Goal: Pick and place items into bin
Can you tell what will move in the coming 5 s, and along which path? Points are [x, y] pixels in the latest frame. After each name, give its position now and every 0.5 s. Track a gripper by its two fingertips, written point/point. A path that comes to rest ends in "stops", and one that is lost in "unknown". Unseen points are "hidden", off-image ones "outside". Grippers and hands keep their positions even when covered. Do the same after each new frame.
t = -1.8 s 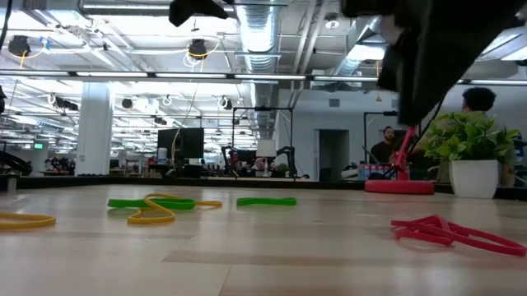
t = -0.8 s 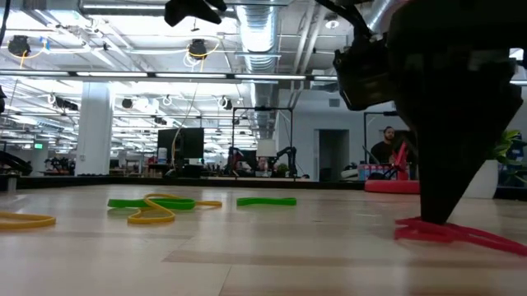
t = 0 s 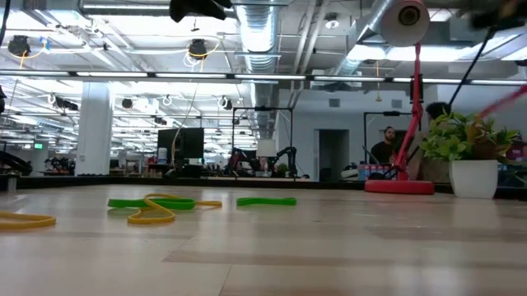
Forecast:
robot's left gripper: [226, 18]/[231, 8] [233, 8]/outside outside [243, 5]/outside [248, 11]/[254, 3] [247, 15]/[253, 7] [237, 7]/outside [183, 22]/[187, 12] [131, 27]/[137, 19] [178, 73]/[181, 57] [176, 163]/[175, 148]
robot's right gripper: outside outside outside outside outside outside outside [349, 42]/[358, 50] outside/[284, 3] [261, 33]/[268, 43] [260, 31]/[266, 42]

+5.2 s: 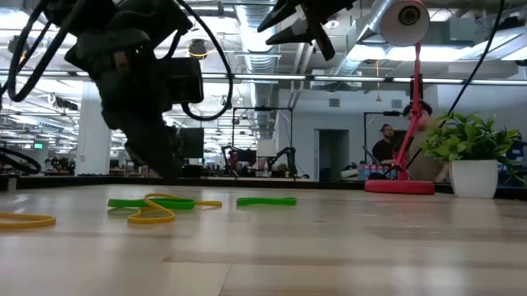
yellow rubber band: [168, 208] [169, 207] [170, 207] [180, 162] [197, 87] [207, 68] [212, 69] [215, 71] [217, 79] [215, 115] [221, 148]
green rubber band: [152, 203] [149, 202] [145, 202] [160, 156] [189, 78] [197, 55] [198, 52] [198, 50] [198, 58] [195, 105] [198, 152]
robot's left gripper: [177, 179]/[173, 166] [167, 202]/[159, 203] [170, 198]/[156, 200] [155, 202]/[155, 202] [204, 84]/[204, 84] [215, 43]/[215, 43] [210, 53]/[210, 53] [220, 38]/[220, 38] [213, 47]/[213, 47] [206, 78]/[206, 78] [213, 152]/[213, 152]
robot's right gripper: [260, 31]/[266, 42] [261, 35]/[268, 45] [261, 35]/[268, 45] [261, 35]/[268, 45] [260, 31]/[266, 42] [226, 28]/[232, 40] [225, 45]/[232, 56] [229, 57]/[236, 66] [229, 56]/[229, 57] [229, 59]/[229, 59] [250, 93]/[250, 93]

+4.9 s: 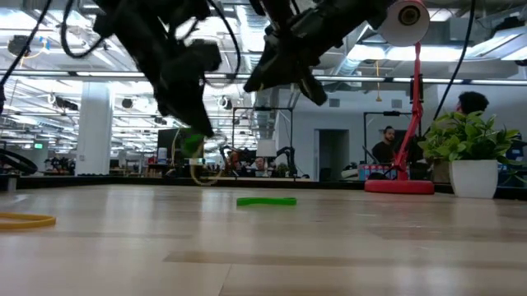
yellow rubber band: [214, 144] [249, 151] [289, 102] [350, 76] hidden hidden hidden hidden hidden hidden hidden
green rubber band: [193, 143] [214, 180] [216, 190] [215, 198] stops
robot's left gripper: [210, 138]/[210, 138] [222, 170]/[222, 170] [222, 170]/[223, 168] [236, 148]/[238, 145] [236, 150]/[238, 148] [236, 151]/[239, 149] [236, 151]/[238, 148] [219, 165]/[221, 162] [219, 177]/[220, 175] [100, 168]/[86, 159] [2, 180]/outside
robot's right gripper: [245, 87]/[245, 87] [261, 105]/[261, 105] [264, 107]/[264, 107] [379, 56]/[379, 56] outside outside outside outside [414, 66]/[431, 74] [355, 88]/[367, 97] [311, 117]/[321, 124]

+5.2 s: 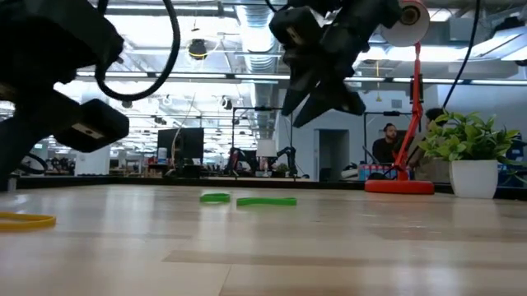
yellow rubber band: [21, 220] [70, 191] [119, 161] [167, 132] [213, 101] [221, 64] [218, 53] [221, 58] [222, 60] [249, 127] [393, 171]
robot's left gripper: outside outside outside [157, 109]/[157, 109] [234, 75]/[234, 75] [228, 61]/[228, 61] [226, 47]/[226, 47] [227, 46]/[227, 46] [226, 49]/[226, 49] [223, 59]/[223, 54] [220, 68]/[221, 66]
robot's right gripper: [286, 116]/[296, 126] [253, 91]/[261, 104] [252, 89]/[260, 102] [237, 69]/[245, 85] [227, 56]/[234, 71] [235, 72]/[242, 83] [224, 52]/[230, 65] [224, 53]/[230, 64] [230, 62]/[230, 62] [249, 92]/[249, 92] [374, 131]/[374, 131]

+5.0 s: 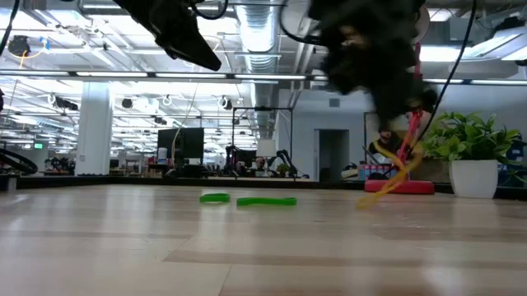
green rubber band: [215, 198] [215, 198] [215, 198] [215, 198] [215, 198] [215, 198] [215, 198] [216, 198] [228, 170] [246, 124] [262, 86]
robot's left gripper: [220, 68]/[221, 66] [225, 70]/[229, 68] [221, 79]/[226, 77] [235, 97]/[239, 94] [235, 97]/[240, 93] [217, 119]/[218, 113] [219, 174]/[221, 170] [218, 198]/[219, 198] [222, 197]/[222, 197] [262, 91]/[262, 91] [269, 73]/[269, 73]
robot's right gripper: [374, 131]/[374, 131] outside outside outside outside outside [363, 80]/[378, 87] [316, 99]/[330, 108] [303, 95]/[316, 105] [273, 76]/[283, 88] [265, 70]/[275, 82]

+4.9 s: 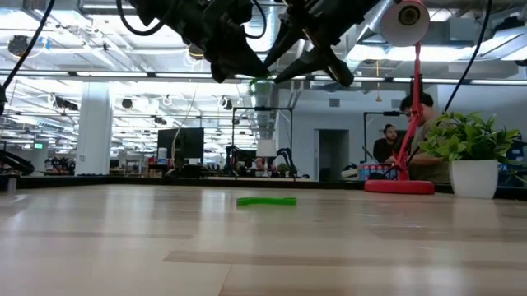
green rubber band: [261, 87] [264, 83] [274, 93] hidden hidden hidden hidden hidden hidden hidden hidden
robot's left gripper: [268, 76]/[268, 76] [274, 67]/[274, 67] [271, 72]/[272, 70] [262, 85]/[264, 80] stops
robot's right gripper: [264, 70]/[274, 81] [267, 73]/[274, 81] [272, 79]/[272, 79] [344, 104]/[344, 104] [504, 20]/[504, 20] outside outside outside outside outside [445, 47]/[469, 57]

